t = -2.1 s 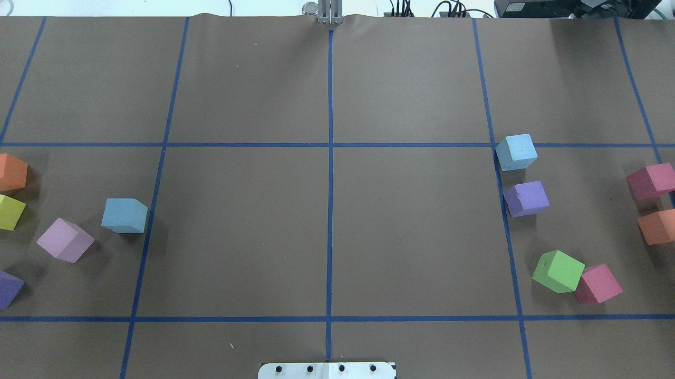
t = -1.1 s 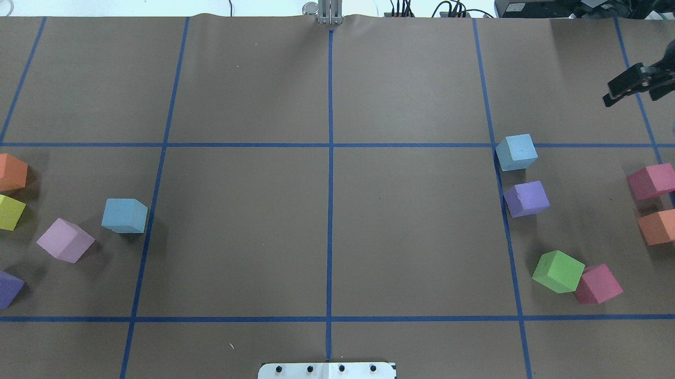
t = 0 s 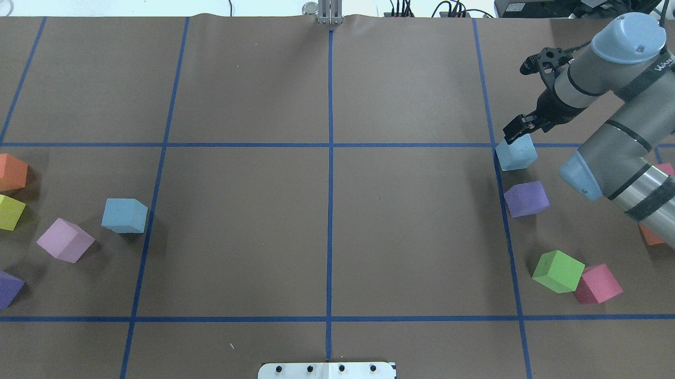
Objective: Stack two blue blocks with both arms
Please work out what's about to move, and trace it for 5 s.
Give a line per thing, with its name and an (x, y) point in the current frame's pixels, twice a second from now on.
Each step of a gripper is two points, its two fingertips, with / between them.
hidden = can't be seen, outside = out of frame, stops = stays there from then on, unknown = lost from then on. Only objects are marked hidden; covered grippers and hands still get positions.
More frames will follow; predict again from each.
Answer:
light blue block: (517, 152) (517, 152) (517, 152) (517, 152) (517, 152) (515, 152) (510, 149) (493, 141) (439, 145) (386, 161) (348, 192)
robot's right gripper: (507, 141)/(540, 129) (502, 141)/(534, 130) (505, 145)/(537, 134) (501, 149)/(533, 139) (497, 154)/(529, 144) (496, 156)/(527, 147) (498, 157)/(518, 151) (489, 135)/(509, 130) (440, 120)/(464, 117) (371, 159)/(396, 160) (334, 197)/(358, 198)

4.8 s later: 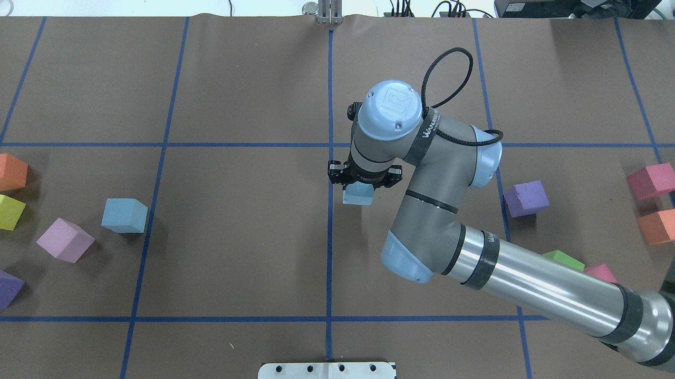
light blue block: (359, 187) (333, 200) stops
robot's left gripper: outside outside outside outside outside outside (10, 102)/(55, 97) (65, 138)/(106, 132) (94, 166)/(134, 163) (95, 189)/(136, 187) (99, 200)/(140, 199)
robot's right gripper: (347, 185)/(372, 186) (321, 201)/(345, 202) (318, 202)/(342, 204) (311, 201)/(347, 202) (334, 159)/(374, 159) (472, 80)/(512, 76) (622, 43)/(663, 33) outside outside stops

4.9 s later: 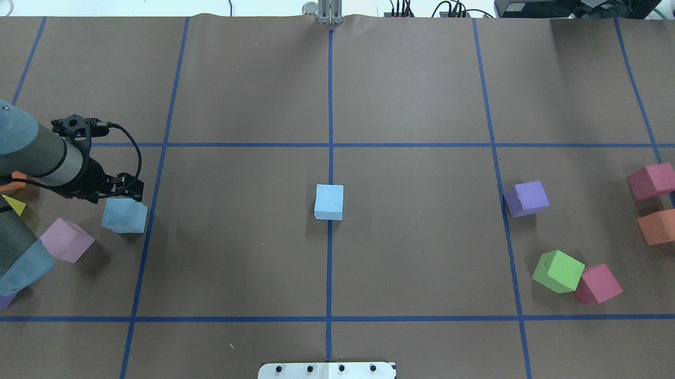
light blue block: (124, 215) (124, 215) (124, 215) (125, 216) (134, 214) (173, 192) (223, 183) (281, 178) (323, 176) (328, 178) (324, 184)
robot's left gripper: (98, 199)/(139, 198) (103, 207)/(143, 206) (105, 211)/(142, 211) (113, 212)/(138, 212) (125, 209)/(148, 209) (165, 187)/(190, 186) (209, 178)/(233, 178) (275, 170)/(299, 168) (312, 173)/(336, 170) (316, 174)/(340, 172) (312, 181)/(336, 180)

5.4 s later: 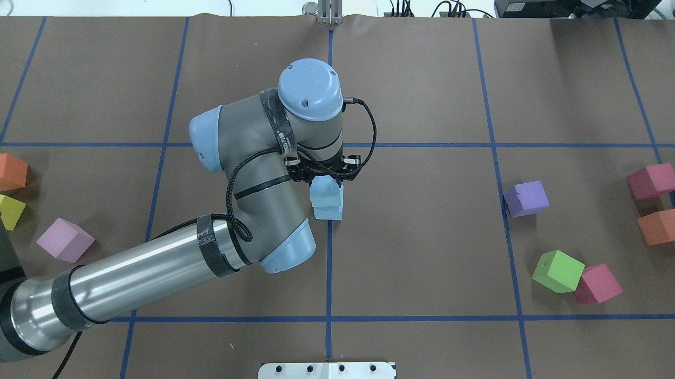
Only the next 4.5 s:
robot's left gripper: (313, 184)/(336, 184) (316, 190)/(339, 190) (317, 193)/(341, 193) (307, 180)/(350, 182) (194, 104)/(243, 110) (0, 55)/(51, 68) outside outside outside outside

